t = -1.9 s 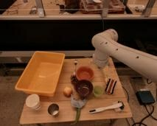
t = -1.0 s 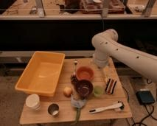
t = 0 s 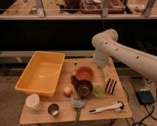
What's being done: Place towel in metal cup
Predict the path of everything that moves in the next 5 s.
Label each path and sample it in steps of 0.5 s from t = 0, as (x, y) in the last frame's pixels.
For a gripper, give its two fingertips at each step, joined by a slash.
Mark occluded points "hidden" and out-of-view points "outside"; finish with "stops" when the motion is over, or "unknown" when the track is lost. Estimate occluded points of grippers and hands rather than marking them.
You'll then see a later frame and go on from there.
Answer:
robot's right gripper: (102, 76)/(88, 65) (102, 76)/(88, 65) (102, 76)/(88, 65) (102, 76)/(88, 65) (96, 83)/(81, 72) (88, 91)/(71, 82) (85, 96)/(67, 87) (83, 104)/(66, 96) (82, 109)/(65, 102) (82, 107)/(66, 100) (79, 105)/(68, 100)

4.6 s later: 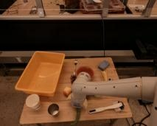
gray towel: (78, 102) (77, 102) (76, 101) (75, 100) (70, 93) (63, 92) (57, 98) (50, 104) (49, 108) (53, 109) (54, 110)
green cucumber: (78, 115) (76, 115) (75, 116) stops
robot's right gripper: (82, 106)/(66, 100) (79, 105)/(69, 101) (78, 104)/(69, 101) (75, 101)/(70, 99) (71, 95)/(66, 92) (62, 96)/(56, 93) (60, 98)/(54, 95) (50, 108)/(43, 106) (48, 113)/(41, 112) (52, 113)/(46, 111) (52, 114)/(46, 112)

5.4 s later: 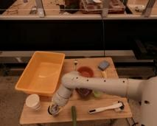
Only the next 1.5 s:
robot's right gripper: (54, 114)/(46, 111) (59, 115)/(41, 108) (59, 116)/(40, 108) (58, 115)/(40, 107)

